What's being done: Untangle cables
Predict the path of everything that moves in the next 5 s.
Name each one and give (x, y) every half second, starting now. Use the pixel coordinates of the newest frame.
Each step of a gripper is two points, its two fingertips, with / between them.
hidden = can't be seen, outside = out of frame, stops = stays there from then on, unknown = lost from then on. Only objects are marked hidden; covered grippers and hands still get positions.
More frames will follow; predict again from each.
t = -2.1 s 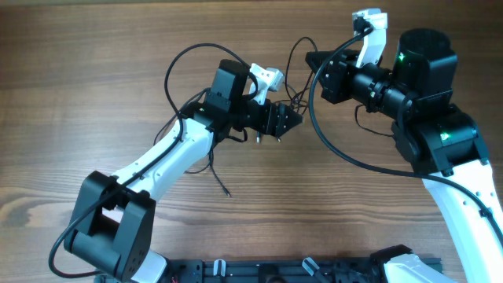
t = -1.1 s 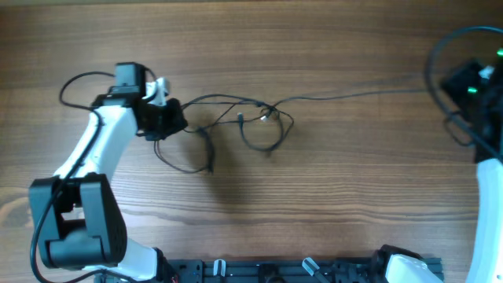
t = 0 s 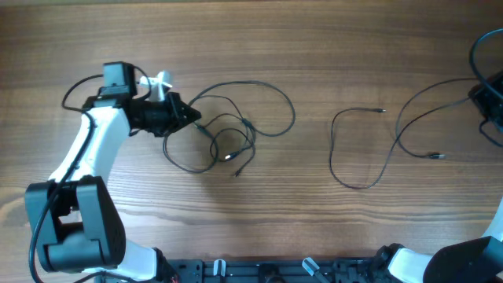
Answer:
long thin black cable: (402, 132) (426, 128) (439, 119) (437, 111) (439, 112) (439, 112) (439, 112) (439, 112) (439, 113) (452, 110) (472, 106)
thin black cable: (232, 138) (237, 145) (240, 149) stops
robot's left gripper: (200, 115)/(200, 115) (215, 131)/(215, 131) stops
robot's right gripper: (477, 87)/(477, 87) outside (473, 66)/(489, 85) (440, 121)/(456, 142) (433, 146)/(444, 166) (426, 156)/(435, 174) (430, 150)/(439, 168) (428, 154)/(431, 161) (425, 164)/(425, 164) outside outside

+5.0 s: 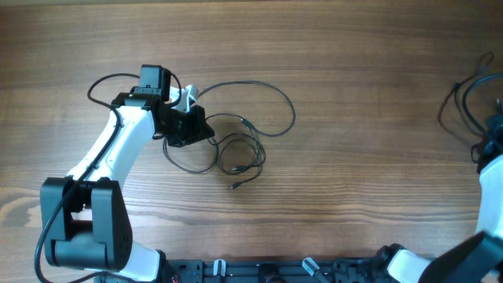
long thin black cable: (472, 106) (469, 118) (470, 121) (472, 124) stops
thin black cable: (240, 149) (240, 146) (257, 145) (273, 143) (273, 143) (272, 143) (309, 100) (399, 102) (449, 121) (450, 130) (450, 130)
robot's left gripper: (214, 134)/(214, 133) (218, 123)/(218, 123) (280, 126)/(295, 128) (208, 129)/(225, 121) (183, 139)/(204, 130) stops
robot's right gripper: outside (436, 104)/(457, 134) (355, 96)/(381, 114) (294, 123)/(322, 125) (268, 143)/(285, 142) (272, 135)/(272, 135) (335, 29)/(335, 29) outside outside (476, 74)/(492, 99) (333, 77)/(357, 81)

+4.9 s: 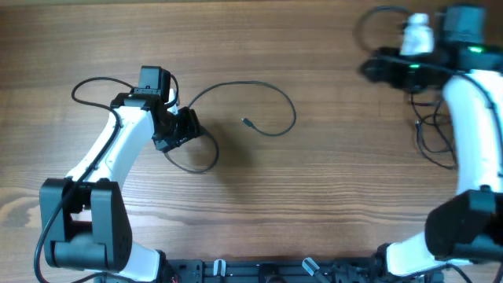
thicker black cable: (225, 123) (225, 123) (224, 124) (223, 125) (222, 127) (286, 98) (284, 101) (262, 102) (226, 110) (288, 97) (348, 85)
robot's left gripper: (182, 142)/(202, 132) (167, 150)/(189, 138) (153, 156)/(174, 141) (132, 161)/(152, 141) stops
robot's right gripper: (360, 70)/(384, 77) (274, 108)/(297, 105) (268, 83)/(291, 70) (263, 96)/(284, 82) (276, 100)/(276, 100) (360, 89)/(360, 89) (325, 75)/(325, 75) (265, 79)/(266, 78) (250, 83)/(250, 82) (335, 77)/(336, 77) (433, 61)/(433, 61)

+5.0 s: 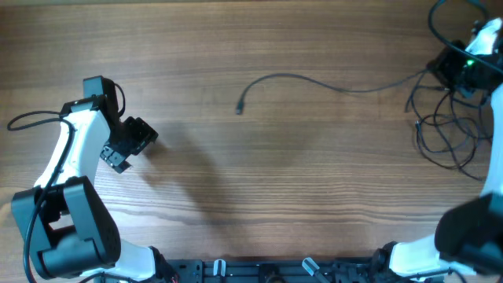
thicker black cable: (346, 85) (377, 86) (384, 93) (388, 98) (390, 97) (392, 96) (393, 96) (393, 96) (393, 96) (397, 96) (412, 97)
robot's left gripper: (132, 164)/(153, 143) (131, 164)/(153, 143) (132, 164)/(153, 143) (132, 164)/(153, 143) (132, 164)/(153, 143) (131, 164)/(154, 142) (169, 142)/(199, 129) (180, 141)/(211, 131) stops
robot's right gripper: (430, 64)/(430, 64) (467, 18)/(469, 19) (437, 27)/(439, 27) outside (426, 46)/(442, 55) (303, 93)/(320, 93) (298, 103)/(314, 104) (300, 106)/(316, 108) (300, 110)/(316, 112) (307, 112)/(308, 112) (349, 108)/(350, 108)

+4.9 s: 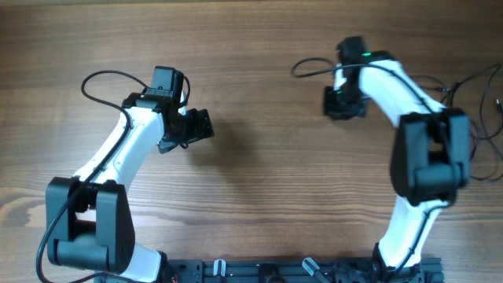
thicker black cable: (402, 96) (461, 101) (468, 102) stops
robot's left gripper: (180, 142)/(211, 132) (180, 142)/(211, 132) (179, 143)/(211, 133) (185, 131)/(218, 120) (152, 145)/(191, 132) (143, 151)/(182, 137) (138, 154)/(178, 139) (140, 154)/(179, 140) (142, 155)/(181, 140) (145, 157)/(184, 142) (147, 158)/(185, 144)
robot's right gripper: (333, 116)/(334, 116) (475, 95)/(476, 96) (460, 86)/(482, 105) (358, 75)/(387, 81) (325, 99)/(359, 98) (333, 119)/(373, 118) (348, 136)/(389, 141) (343, 137)/(383, 142) (356, 129)/(400, 125) (363, 140)/(407, 131) (349, 149)/(391, 141)

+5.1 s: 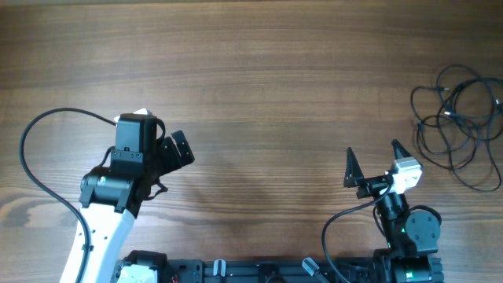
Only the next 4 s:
robot's left gripper: (147, 158)/(185, 144) (147, 158)/(185, 144) (146, 160)/(184, 146) (126, 154)/(162, 140) (116, 145)/(152, 138) (129, 148)/(168, 145) (134, 151)/(173, 149) stops

